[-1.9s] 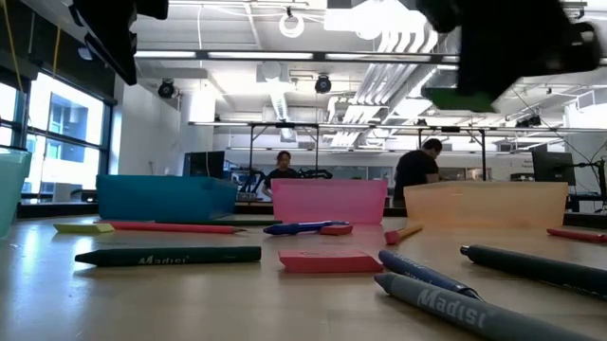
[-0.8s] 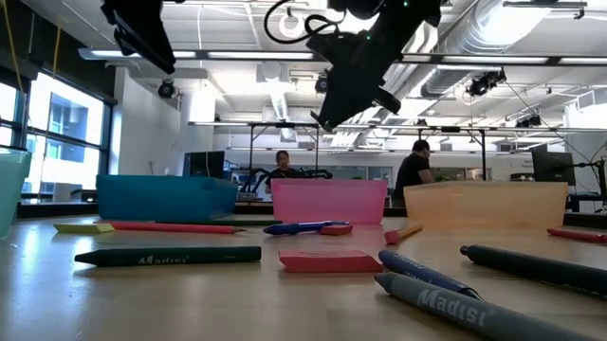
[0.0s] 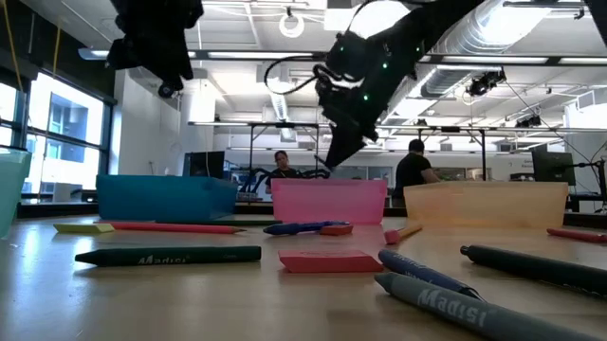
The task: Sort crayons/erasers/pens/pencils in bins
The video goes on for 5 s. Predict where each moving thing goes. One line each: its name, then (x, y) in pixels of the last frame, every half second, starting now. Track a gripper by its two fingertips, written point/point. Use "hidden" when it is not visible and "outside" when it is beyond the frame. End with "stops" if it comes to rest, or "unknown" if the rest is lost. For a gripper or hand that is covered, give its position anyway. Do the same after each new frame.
robot's left gripper: (183, 90)/(190, 82) (187, 116)/(193, 109) (170, 126)/(169, 118) (160, 134)/(157, 126) (160, 134)/(155, 126) (170, 159)/(161, 154) (184, 140)/(180, 125) (228, 28)/outside (192, 109)/(189, 89) (164, 202)/(156, 196) (176, 255)/(171, 261)
robot's right gripper: (328, 165)/(330, 166) (329, 198)/(331, 198) (335, 204)/(338, 204) (335, 194)/(341, 194) (347, 149)/(352, 153) (363, 118)/(367, 124) (369, 106)/(377, 114) (379, 98)/(388, 107) (392, 104)/(401, 111) stops

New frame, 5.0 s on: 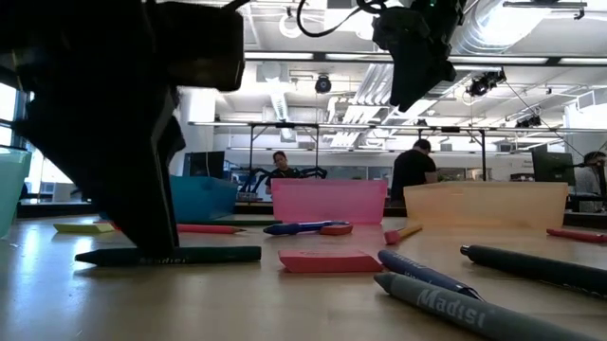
dark green crayon: (169, 256) (178, 252) (180, 250) (177, 226) (143, 147) (40, 74) hidden hidden hidden hidden hidden
robot's left gripper: (176, 255)/(171, 261) (175, 281)/(171, 289) (168, 286)/(168, 287) (169, 244)/(169, 245) (150, 144)/(150, 143) (8, 74)/(8, 73) outside outside outside outside outside
robot's right gripper: (394, 106)/(401, 112) (400, 109)/(407, 114) (417, 90)/(424, 96) (422, 78)/(429, 84) (423, 78)/(429, 85) (423, 78)/(430, 85) (423, 77)/(430, 84) (428, 71)/(436, 81) (464, 92)/(473, 101) (507, 131)/(523, 137) (524, 141)/(544, 145)

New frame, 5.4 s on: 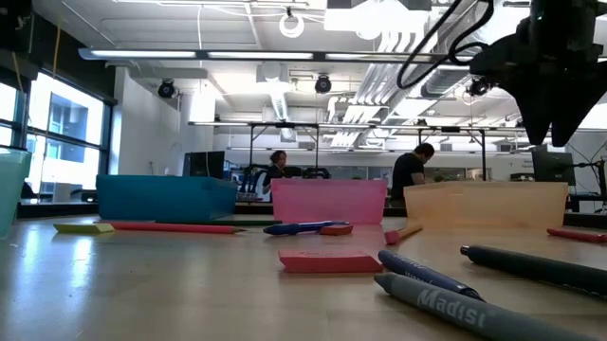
orange pencil with pink eraser cap: (404, 233) (404, 233) (404, 233) (404, 233) (404, 233) (404, 233) (404, 233) (406, 233) (409, 233) (420, 230) (421, 196)
robot's left gripper: (24, 48)/(24, 17) (115, 72)/(122, 55) (131, 92)/(142, 81) (131, 100)/(141, 90) stops
robot's right gripper: (537, 146)/(558, 147) (514, 152)/(530, 153) (418, 125)/(420, 132) (387, 106)/(381, 110) (410, 157)/(393, 157) (413, 200)/(393, 198) (417, 226)/(395, 223) (423, 244)/(404, 241) (416, 244)/(415, 244) (423, 242)/(422, 242) (418, 200)/(418, 200)

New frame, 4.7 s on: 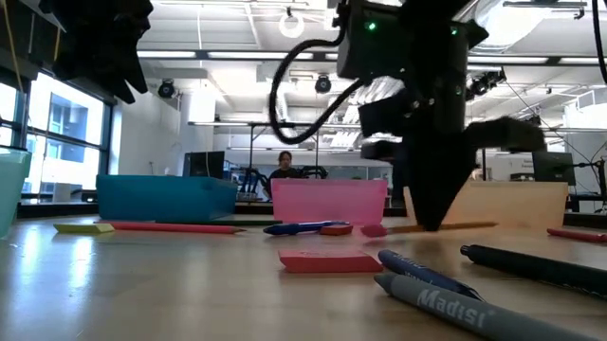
orange pencil with pink eraser cap: (429, 227) (415, 174) (400, 120) (421, 102) (446, 129) (457, 163) hidden hidden hidden hidden hidden
robot's left gripper: (134, 101)/(145, 93) (134, 101)/(145, 93) (135, 101)/(145, 93) (134, 102)/(145, 93) (136, 101)/(147, 93) (139, 100)/(150, 92) (178, 95)/(186, 86) (206, 132)/(217, 125) (221, 155)/(230, 147) (203, 137)/(207, 131) (143, 149)/(130, 146)
robot's right gripper: (427, 230)/(426, 230) (409, 176)/(409, 176) (388, 118)/(387, 118) (409, 87)/(409, 87) (432, 128)/(432, 128) (459, 174)/(459, 174) (471, 190)/(471, 190) (471, 194)/(475, 193) (461, 178)/(467, 179) (443, 149)/(449, 151) (438, 144)/(444, 147)

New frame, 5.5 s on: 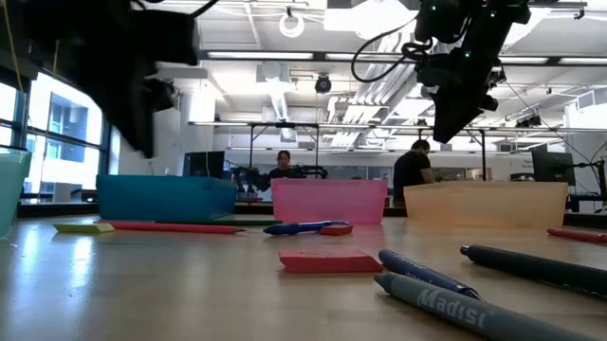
yellow eraser: (83, 228) (83, 228) (83, 228) (83, 228) (83, 228) (83, 228) (83, 228) (84, 228) (84, 228) (137, 206) (190, 184)
robot's left gripper: (155, 158)/(145, 153) (217, 137)/(220, 128) (146, 176)/(154, 172) (114, 203)/(114, 205) (103, 204)/(97, 207) (81, 227)/(69, 233) (94, 221)/(84, 228) (97, 228)/(85, 236) (87, 240)/(77, 244) (91, 231)/(88, 232) (171, 192)/(172, 190)

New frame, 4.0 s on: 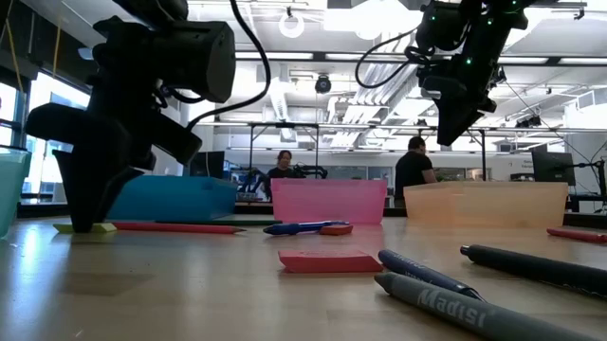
yellow eraser: (84, 228) (137, 206) (190, 184) (276, 157) (297, 161) (302, 177) hidden hidden hidden hidden hidden
robot's left gripper: (87, 240)/(77, 244) (91, 231)/(88, 232) (171, 192)/(172, 190) (294, 142)/(297, 138) (298, 149)/(302, 147) (301, 171)/(305, 169) (292, 177)/(303, 171) (292, 149)/(304, 140) (246, 113)/(253, 107) (195, 128)/(200, 123) (150, 141)/(154, 139)
robot's right gripper: (440, 145)/(445, 146) (441, 145)/(445, 146) (441, 145)/(445, 146) (441, 145)/(446, 146) (421, 137)/(425, 138) (417, 136)/(421, 136) (417, 135)/(421, 136) (419, 137)/(423, 139) (397, 121)/(401, 124) (365, 76)/(368, 80) (364, 106)/(361, 109)

